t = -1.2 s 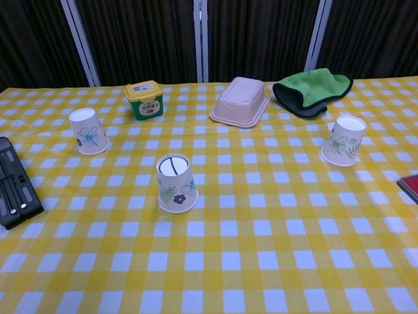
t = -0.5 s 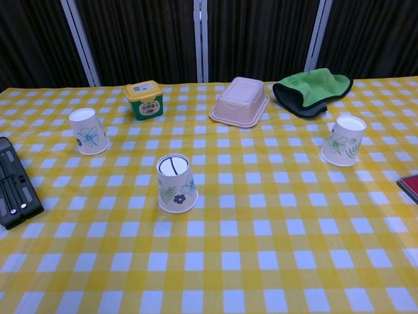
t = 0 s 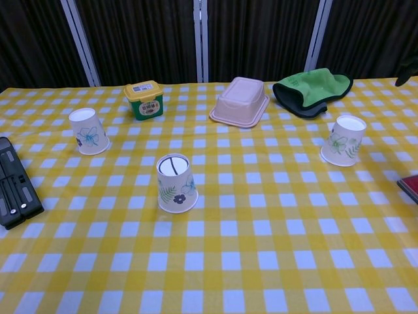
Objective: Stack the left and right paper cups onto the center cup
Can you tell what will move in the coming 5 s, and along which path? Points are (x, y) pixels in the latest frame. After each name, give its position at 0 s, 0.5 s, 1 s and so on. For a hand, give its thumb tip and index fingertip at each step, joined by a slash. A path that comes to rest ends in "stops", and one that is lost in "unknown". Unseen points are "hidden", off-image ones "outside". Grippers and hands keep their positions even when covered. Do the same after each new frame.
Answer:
paper cup with green flower: (344, 141) (344, 141) (344, 141) (342, 139) (320, 133) (260, 133) (202, 145) (185, 152) (174, 161) (174, 179) (174, 179)
right robot hand: (417, 118)/(396, 85) (383, 128)/(362, 101) (370, 133)/(351, 110) (359, 133)/(344, 113) (336, 128)/(323, 106) (280, 127)/(262, 100) (219, 141)/(202, 112) (200, 148)/(184, 119) (194, 153)/(176, 119) (241, 153)/(212, 96) (389, 170)/(370, 93)

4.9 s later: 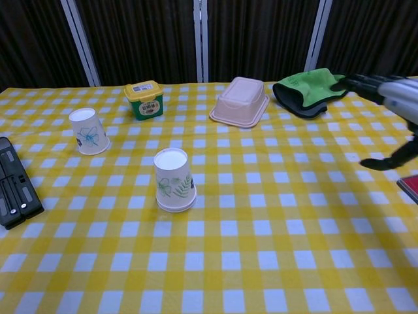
paper cup with blue flower: (89, 132) (89, 132) (89, 132) (89, 132) (89, 132) (90, 132) (95, 108) (133, 102) (149, 134) (173, 171) (173, 172)
left robot hand: outside outside (20, 103)/(47, 61) (59, 105)/(78, 81) (75, 120)/(91, 102) (83, 126)/(95, 111) (84, 101)/(99, 85) (113, 96)/(139, 75) (129, 128)/(159, 111) (153, 155)/(197, 118) (118, 133)/(163, 61)

